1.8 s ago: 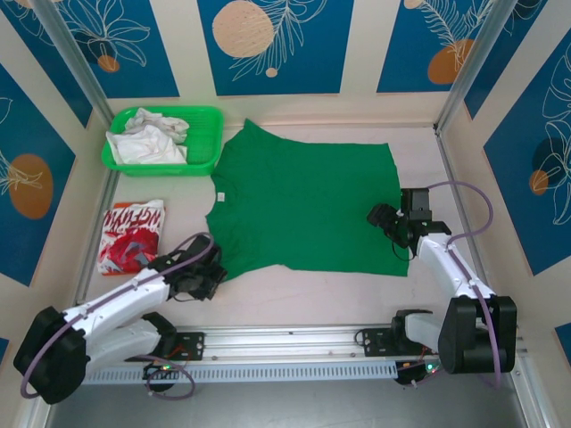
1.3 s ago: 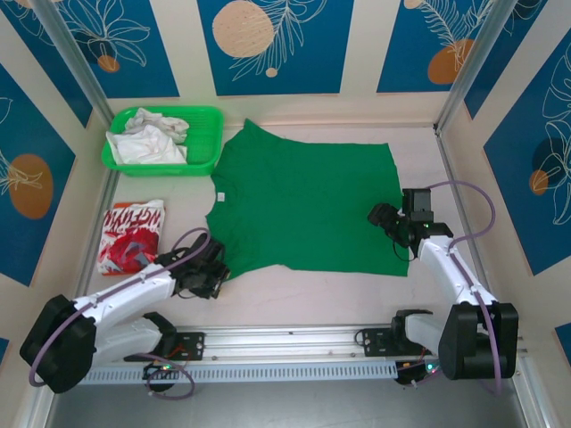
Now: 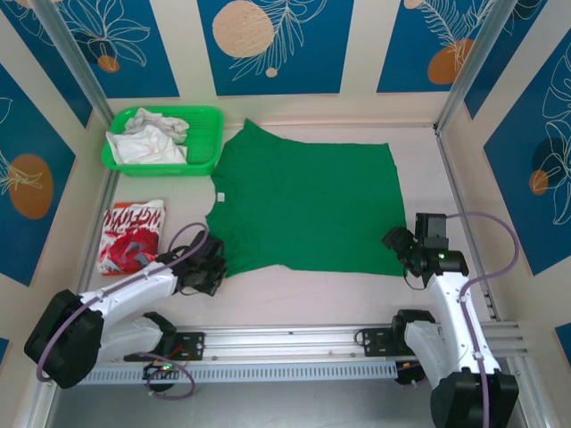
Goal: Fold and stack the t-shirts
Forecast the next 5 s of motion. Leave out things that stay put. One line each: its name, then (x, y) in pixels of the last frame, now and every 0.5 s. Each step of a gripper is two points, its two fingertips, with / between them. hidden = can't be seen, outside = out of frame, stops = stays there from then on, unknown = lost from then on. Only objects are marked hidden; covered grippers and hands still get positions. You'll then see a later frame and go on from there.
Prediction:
green t-shirt: (302, 206) (302, 206) (302, 206) (302, 206) (302, 206) (302, 206) (302, 206) (302, 206) (302, 205) (303, 202) (303, 193)
robot's left gripper: (222, 274)/(222, 274) (219, 274)/(219, 274) (219, 273)/(219, 273) (219, 273)/(219, 273) (218, 272)/(218, 272) (218, 272)/(218, 272) (218, 272)/(218, 272) (218, 271)/(218, 271) (218, 271)/(218, 271) (211, 260)/(211, 259) (208, 220)/(208, 220)
robot's right gripper: (391, 239)/(409, 257) (403, 265)/(409, 275) (402, 264)/(406, 272) (401, 265)/(406, 274) (402, 270)/(406, 279) (404, 273)/(404, 274) (402, 267)/(407, 276) (402, 268)/(407, 275) (405, 265)/(405, 266) (408, 263)/(408, 264) (410, 240)/(411, 240)

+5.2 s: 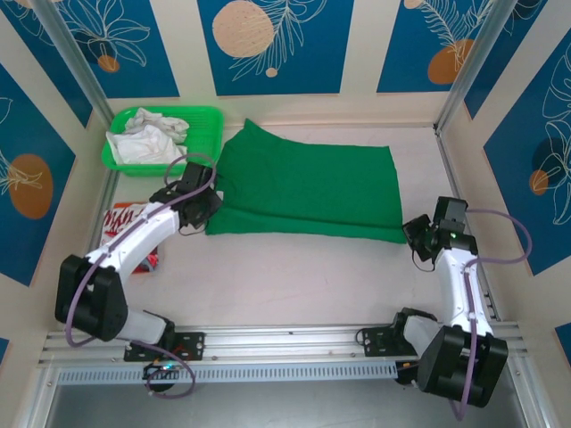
green t-shirt: (303, 188) (304, 185) (304, 182) (303, 181) (303, 180) (303, 180) (303, 180) (302, 180) (303, 183) (304, 196) (303, 217)
robot's left gripper: (209, 207)/(209, 207) (219, 181)/(219, 181) (218, 169)/(218, 169) (218, 170)/(218, 170) (218, 169)/(218, 169) (220, 168)/(220, 168) (221, 168)/(224, 167) (217, 173)/(242, 164) (224, 204)/(246, 195) (216, 229)/(238, 220) (207, 243)/(233, 231)
robot's right gripper: (409, 233)/(409, 234) (409, 215)/(409, 215) (407, 201)/(408, 202) (404, 195)/(405, 196) (402, 191)/(402, 192) (401, 191)/(401, 192) (398, 184)/(407, 194) (368, 173)/(387, 186) (355, 198)/(371, 211) (361, 222)/(376, 235) (362, 234)/(379, 248)

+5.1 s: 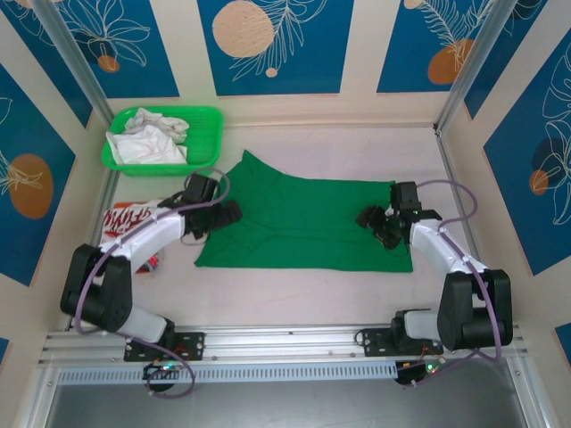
green t-shirt: (303, 221) (303, 221) (302, 227) (302, 232) (302, 232) (302, 232) (302, 232) (302, 232) (315, 231) stops
robot's left gripper: (210, 228)/(236, 216) (228, 209)/(251, 198) (222, 220)/(248, 208) (219, 185)/(235, 175) (220, 187)/(232, 179) (223, 187)/(232, 181) (222, 186)/(233, 180) (224, 176)/(238, 168) (228, 178)/(241, 170) (240, 180)/(252, 174) (240, 181)/(249, 177)
robot's right gripper: (360, 223)/(377, 236) (352, 209)/(367, 220) (357, 232)/(373, 244) (357, 219)/(374, 230) (355, 221)/(373, 232) (355, 221)/(373, 233) (355, 222)/(373, 233) (352, 207)/(368, 218) (375, 206)/(388, 220) (369, 199)/(383, 212) (370, 202)/(384, 215)

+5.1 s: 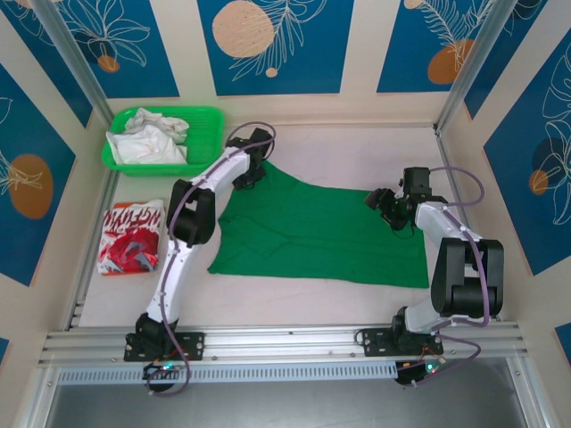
green t-shirt: (319, 231) (319, 231) (319, 231) (319, 231) (319, 231) (319, 231) (319, 231) (320, 235) (321, 238) (321, 242) (321, 246)
robot's left gripper: (240, 184)/(248, 179) (242, 182)/(242, 182) (243, 182)/(243, 182) (246, 181)/(246, 181) (246, 181)/(246, 181) (246, 181)/(247, 181) (248, 180)/(248, 180) (243, 174)/(243, 174) (235, 189)/(235, 189) (230, 201)/(230, 201) (229, 215)/(229, 215)
robot's right gripper: (370, 203)/(384, 216) (374, 202)/(389, 215) (399, 188)/(411, 202) (407, 187)/(414, 194) (404, 189)/(412, 195) (408, 193)/(408, 193) (411, 190)/(411, 191) (415, 188)/(416, 189) (425, 207)/(425, 207) (426, 219)/(427, 220) (426, 229)/(427, 230)

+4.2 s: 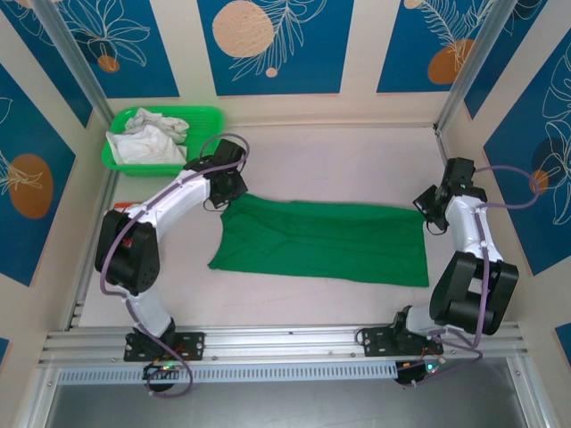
green t-shirt: (321, 240) (321, 244) (320, 248) (320, 251) stops
robot's left gripper: (234, 194)/(234, 194) (229, 204)/(229, 204) (229, 226)/(229, 226) (228, 235)/(228, 235) (226, 234)/(226, 234) (235, 212)/(235, 212) (227, 244)/(227, 243) (226, 258)/(226, 258) (223, 262)/(225, 261) (216, 249)/(239, 238) (225, 254)/(247, 244)
robot's right gripper: (426, 211)/(427, 212) (428, 224)/(429, 225) (424, 234)/(425, 235) (421, 241)/(421, 242) (423, 240)/(424, 240) (426, 234)/(426, 235) (425, 236)/(425, 236) (421, 250)/(421, 251) (418, 251)/(423, 258) (387, 224)/(404, 239) (335, 236)/(350, 243)

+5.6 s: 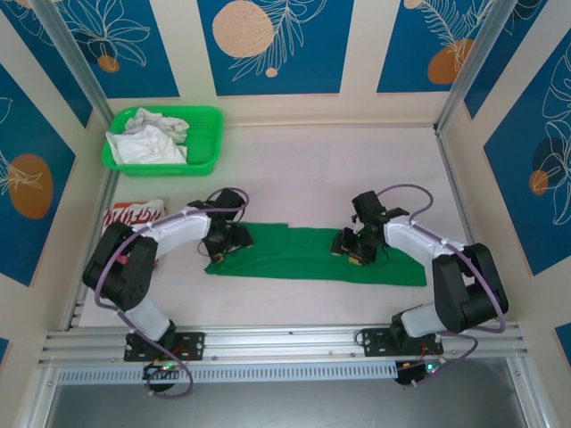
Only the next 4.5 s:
green t-shirt: (319, 254) (324, 246) (335, 229) (336, 227) (345, 225) (367, 222) (380, 223) (380, 223) (362, 219) (330, 214)
robot's left gripper: (225, 257)/(247, 246) (233, 230)/(252, 223) (254, 187)/(272, 182) (218, 188)/(242, 182) (221, 213)/(244, 208) (245, 216)/(269, 213) (257, 214)/(283, 215) (257, 210)/(282, 212) (256, 210)/(282, 212) (251, 212)/(277, 215)
robot's right gripper: (335, 253)/(349, 259) (337, 248)/(352, 254) (329, 219)/(345, 224) (284, 184)/(298, 184) (263, 181)/(276, 184) (319, 155)/(332, 163) (343, 161)/(362, 171) (373, 218)/(391, 226) (343, 217)/(360, 223) (303, 213)/(321, 218)

